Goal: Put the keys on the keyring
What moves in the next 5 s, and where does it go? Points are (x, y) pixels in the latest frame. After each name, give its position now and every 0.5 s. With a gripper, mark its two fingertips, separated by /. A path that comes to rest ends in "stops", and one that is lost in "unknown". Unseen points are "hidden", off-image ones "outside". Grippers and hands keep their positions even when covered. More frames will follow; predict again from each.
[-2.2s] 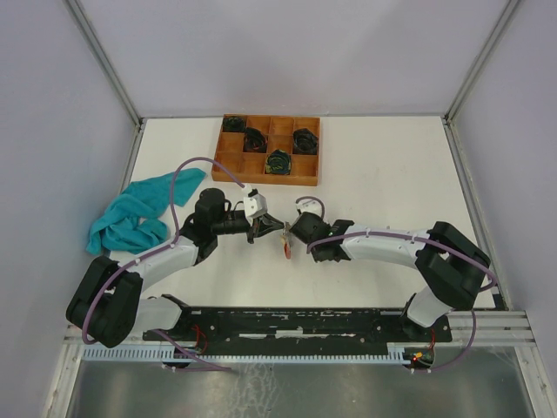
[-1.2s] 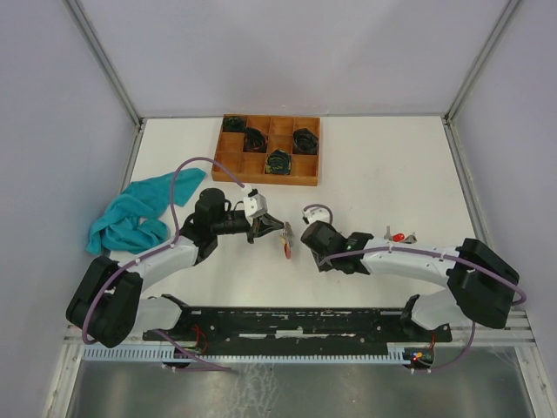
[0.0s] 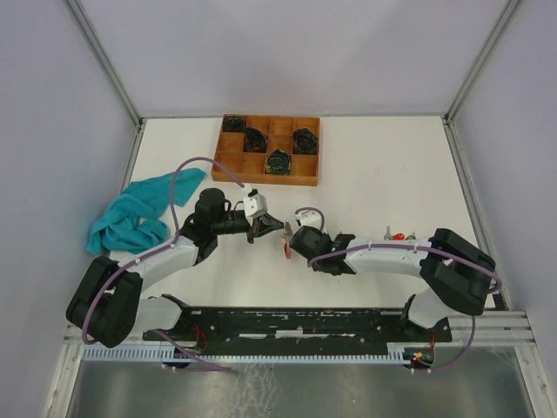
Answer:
key with blue tag: hidden hidden (331, 261) (329, 262) (325, 257) (325, 257) (325, 257) (325, 257) (325, 257) (323, 250) (317, 236)
robot's right gripper: (320, 257)/(321, 256) (325, 253)/(325, 253) (337, 262)/(337, 262) (322, 249)/(322, 249) (319, 243)/(324, 239) (321, 247)/(326, 245) (322, 248)/(327, 246) (321, 249)/(326, 248) (323, 249)/(323, 249) (322, 241)/(322, 241) (317, 229)/(317, 229)

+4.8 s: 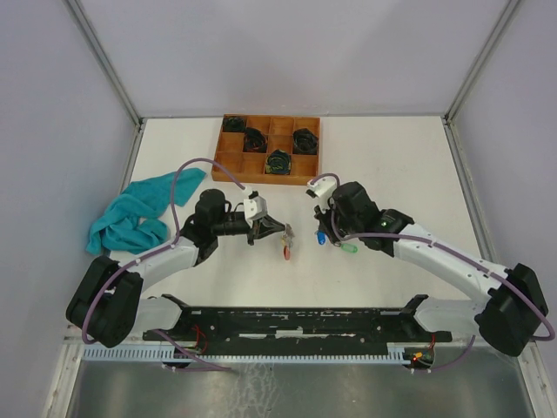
key with blue tag: (321, 236) (309, 236) (296, 242) (295, 243) (294, 244) (294, 244) (292, 244) (292, 244) hidden hidden hidden
robot's left gripper: (285, 228)/(285, 228) (286, 235)/(286, 235) (286, 239)/(286, 239) (286, 240)/(286, 240) (286, 240)/(286, 240) (286, 241)/(286, 241) (287, 242)/(287, 242) (287, 241)/(287, 241) (288, 239)/(288, 239) (288, 236)/(288, 236) (288, 232)/(288, 232)
robot's right gripper: (320, 228)/(320, 228) (306, 235)/(306, 235) (296, 238)/(296, 238) (295, 240)/(295, 240) (294, 239)/(294, 239) (293, 239)/(293, 239) (292, 238)/(292, 238) (291, 239)/(291, 239) (291, 236)/(291, 236) (292, 233)/(292, 233) (292, 230)/(292, 230)

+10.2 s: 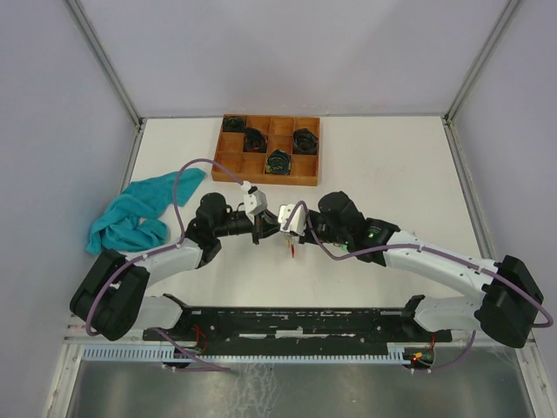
robot's left gripper: (290, 226)/(290, 226) (290, 227)/(290, 227) (289, 225)/(290, 230) (289, 225)/(291, 234) (290, 225)/(291, 236) (292, 231)/(291, 239) (293, 236)/(293, 236) (294, 233)/(294, 233) (294, 231)/(294, 231) (291, 223)/(291, 223) (263, 202)/(271, 210)
robot's right gripper: (293, 228)/(294, 226) (292, 229)/(292, 229) (296, 225)/(296, 225) (294, 226)/(294, 226) (293, 229)/(293, 229) (291, 232)/(291, 232) (293, 233)/(293, 233) (300, 234)/(300, 234) (299, 236)/(299, 236) (297, 229)/(297, 229) (290, 208)/(290, 208)

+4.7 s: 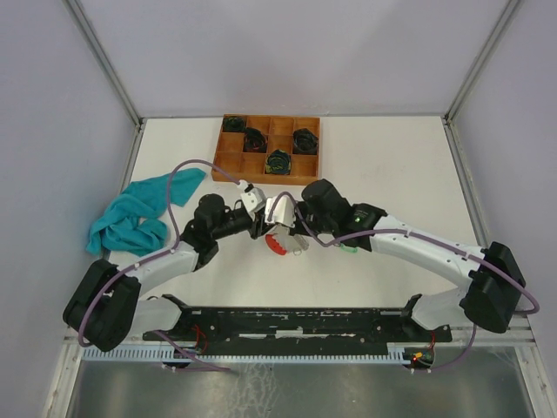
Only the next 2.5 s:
red and grey keyring holder: (285, 241) (290, 237) (297, 227) stops
robot's left gripper: (280, 212)/(284, 219) (243, 193)/(267, 208) (237, 192)/(262, 203) (235, 193)/(260, 200) (215, 202)/(238, 203) (194, 209)/(220, 211)
robot's right gripper: (293, 220)/(293, 220) (291, 207)/(291, 207) (307, 200)/(310, 197) (330, 194)/(354, 184) (361, 204)/(393, 198) (369, 215)/(402, 212)

